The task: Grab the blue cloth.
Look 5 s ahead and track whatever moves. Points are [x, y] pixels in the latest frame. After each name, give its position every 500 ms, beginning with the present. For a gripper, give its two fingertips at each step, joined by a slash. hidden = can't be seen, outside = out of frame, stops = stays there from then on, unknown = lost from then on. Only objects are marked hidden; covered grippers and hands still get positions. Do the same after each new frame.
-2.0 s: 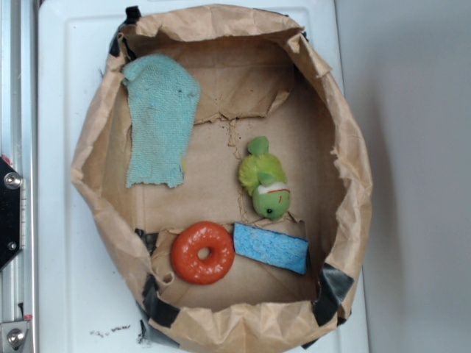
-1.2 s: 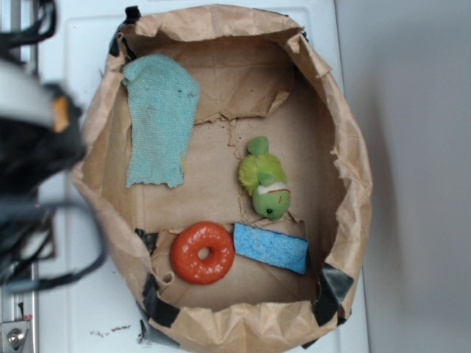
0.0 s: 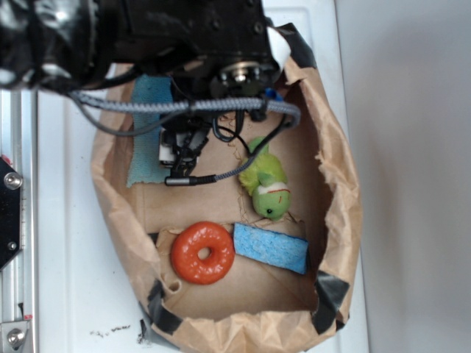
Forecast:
black robot gripper: [177, 159]/[184, 90] [139, 172]/[144, 109] [142, 155]/[145, 128] [146, 152]/[149, 132] [144, 175]/[150, 109] [145, 181]/[151, 109] [152, 179]/[160, 110] [162, 155]/[165, 134] [160, 152]/[163, 140] [201, 129]/[210, 68] [230, 132]/[238, 57]

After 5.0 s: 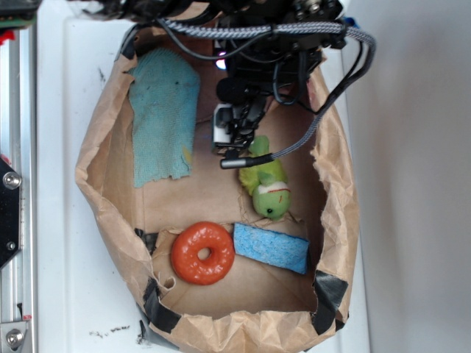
black robot gripper: [230, 132]/[238, 57] [204, 152]/[213, 79] [179, 171]/[187, 100] [185, 162]/[191, 115] [191, 153]/[195, 131] [197, 161]/[200, 130] [202, 180]/[207, 118] [206, 162]/[184, 94] [212, 160]/[175, 94] [215, 159]/[168, 103] [208, 156]/[164, 105]

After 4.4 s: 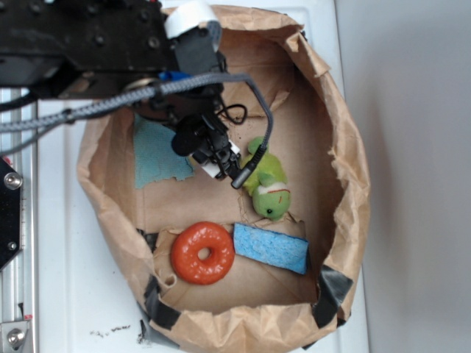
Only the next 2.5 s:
light blue cloth: [163, 118] [163, 118] [163, 118] [163, 118] [163, 117] [155, 123]
black robot gripper: [216, 160]/[169, 103] [209, 157]/[165, 104] [202, 154]/[161, 106] [194, 151]/[157, 107] [183, 139]/[166, 119] [170, 139]/[162, 130]

